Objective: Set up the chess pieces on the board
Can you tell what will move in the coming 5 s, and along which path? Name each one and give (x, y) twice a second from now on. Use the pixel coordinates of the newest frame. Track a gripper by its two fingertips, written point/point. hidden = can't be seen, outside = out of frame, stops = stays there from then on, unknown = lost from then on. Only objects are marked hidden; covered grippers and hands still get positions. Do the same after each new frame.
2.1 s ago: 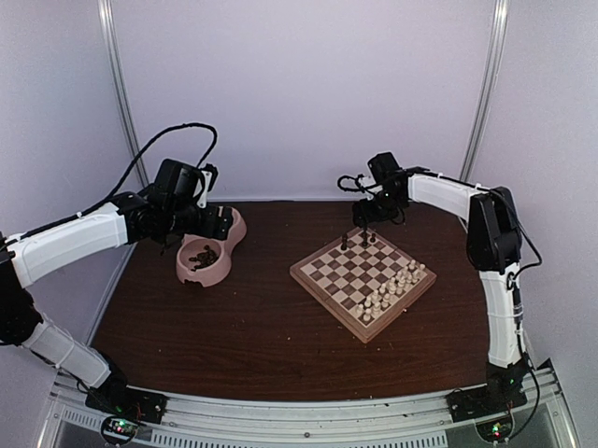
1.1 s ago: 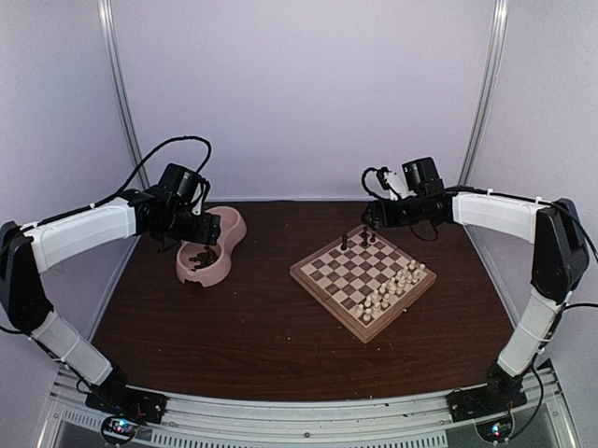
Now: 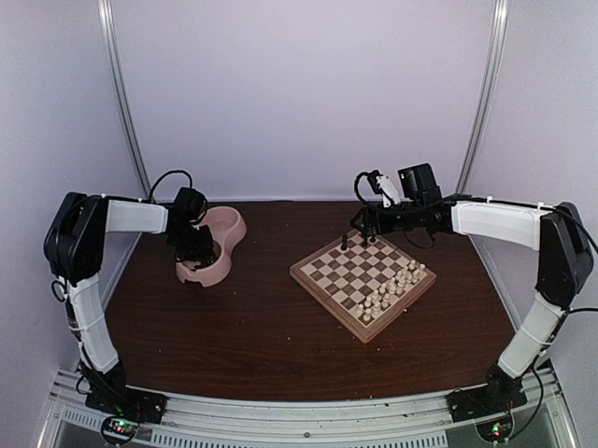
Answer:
robot's left gripper: (198, 253)/(210, 249) (202, 249)/(211, 245) (208, 246)/(213, 244) (205, 234)/(209, 232) (201, 235)/(205, 234) (203, 237)/(210, 235) (197, 248)/(206, 246) (191, 251)/(202, 244) (187, 253)/(198, 247) (193, 256)/(203, 251) (197, 258)/(202, 256)

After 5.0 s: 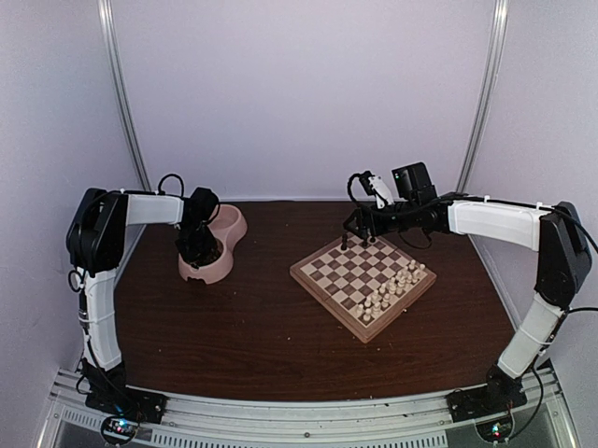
dark chess piece: hidden (194, 246) (199, 239) (224, 233) (254, 236) (293, 258) (311, 261) (324, 270) (328, 282) stops
robot's left gripper: (197, 258)/(202, 256) (192, 250)/(197, 249) (196, 234)/(200, 233) (213, 221)/(217, 221) (256, 224)/(260, 225) (295, 250)/(298, 251) (314, 255)/(317, 256) (330, 265)/(333, 266) (331, 276)/(334, 277) (331, 279)/(337, 283) (329, 278)/(337, 285)
robot's right gripper: (344, 226)/(364, 221) (344, 226)/(364, 221) (342, 226)/(362, 222) (341, 226)/(361, 223) (344, 232)/(364, 229) (357, 238)/(383, 236) (364, 243)/(388, 243) (360, 241)/(381, 243) (352, 255)/(362, 259) (348, 257)/(358, 262) (347, 256)/(357, 261)

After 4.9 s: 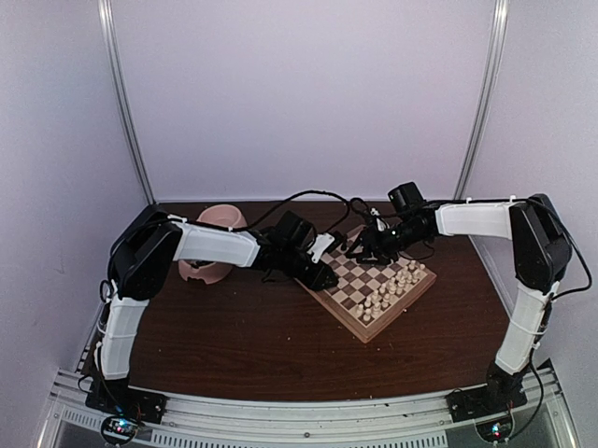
dark chess piece: (333, 281) (332, 279) (332, 278) (330, 279) (327, 273) (328, 267) (330, 264) (332, 261) (337, 260) (343, 261) (352, 254)
robot's left gripper: (329, 278)/(337, 284) (328, 279)/(334, 284) (326, 279)/(329, 282) (322, 282)/(325, 285) (319, 278)/(322, 281) (323, 261)/(326, 264) (326, 260)/(329, 263) (327, 260)/(330, 264) (326, 261)/(329, 264) (317, 256)/(328, 268) (297, 230)/(319, 253)
robot's right gripper: (347, 256)/(357, 261) (347, 257)/(357, 262) (346, 257)/(356, 262) (346, 257)/(356, 262) (348, 255)/(358, 261) (339, 254)/(347, 261) (333, 252)/(339, 259) (332, 253)/(337, 258) (333, 256)/(335, 258) (340, 259)/(341, 260) (357, 253)/(359, 254)

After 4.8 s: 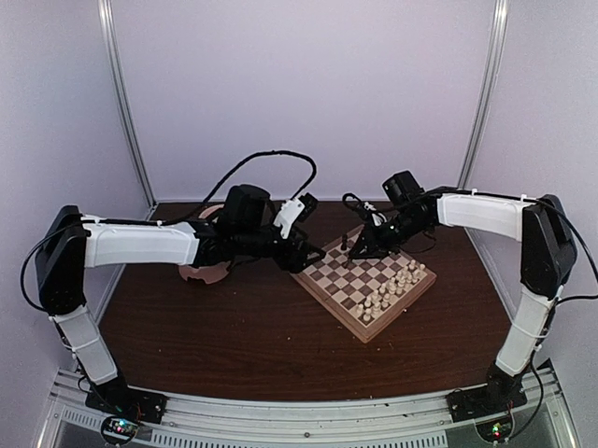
dark chess piece: (348, 262) (361, 238) (363, 214) (358, 221) (353, 228) (351, 236) stops
robot's left gripper: (308, 238)/(324, 256) (283, 223)/(309, 247) (246, 220)/(277, 238) (222, 216)/(256, 232) (215, 217)/(250, 231) (216, 219)/(250, 234) (216, 219)/(250, 234) (216, 219)/(250, 234) (216, 219)/(250, 234) (215, 219)/(249, 234) (210, 218)/(245, 232)
robot's right gripper: (351, 257)/(353, 257) (364, 241)/(366, 241) (365, 209)/(368, 208) (357, 213)/(360, 212) (353, 220)/(356, 219) (353, 228)/(355, 227) (353, 233)/(356, 232) (352, 234)/(355, 233) (349, 236)/(357, 233) (348, 227)/(356, 224) (354, 216)/(362, 213)

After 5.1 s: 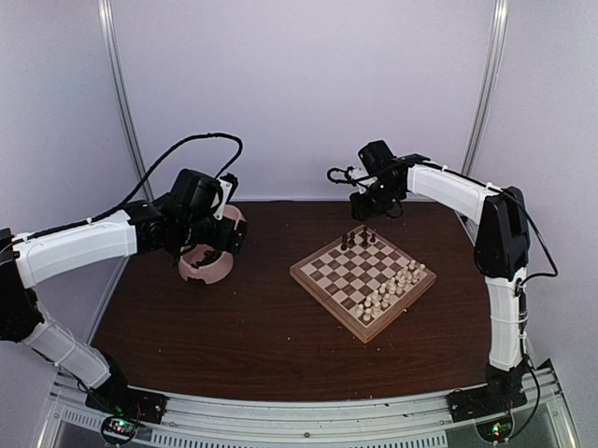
robot's left gripper: (210, 218)/(245, 232) (207, 217)/(243, 230) (207, 218)/(243, 230) (208, 218)/(243, 231) (207, 218)/(242, 230) (207, 218)/(242, 230) (207, 218)/(242, 230) (207, 218)/(242, 230) (207, 218)/(242, 230) (208, 219)/(241, 230) (193, 231)/(215, 233)
robot's right gripper: (354, 216)/(362, 214) (352, 225)/(360, 222) (350, 229)/(357, 227) (350, 230)/(356, 227) (350, 234)/(356, 232) (351, 234)/(355, 233) (351, 234)/(354, 233) (351, 235)/(354, 233) (350, 235)/(355, 233) (347, 221)/(354, 219) (347, 224)/(354, 221)

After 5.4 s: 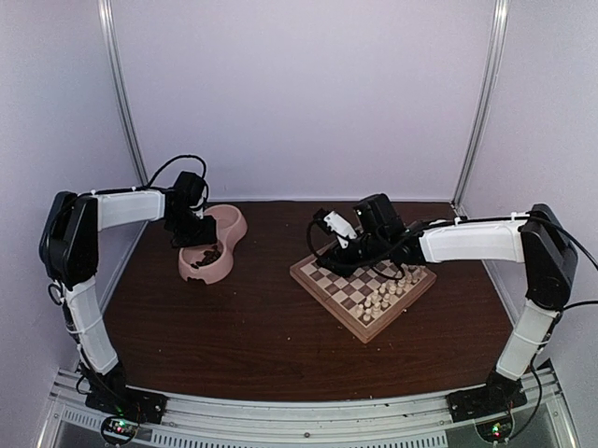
robot's left gripper: (199, 243)/(216, 241) (201, 255)/(215, 252) (202, 253)/(215, 251) (207, 247)/(217, 245) (214, 248)/(220, 247) (211, 253)/(220, 251) (208, 254)/(213, 253) (210, 228)/(217, 227) (202, 247)/(215, 246) (197, 249)/(213, 254) (202, 252)/(216, 257)
robot's right gripper: (319, 262)/(325, 256) (313, 257)/(319, 252) (311, 263)/(315, 258) (308, 263)/(313, 258) (308, 263)/(312, 259) (307, 266)/(311, 262) stops

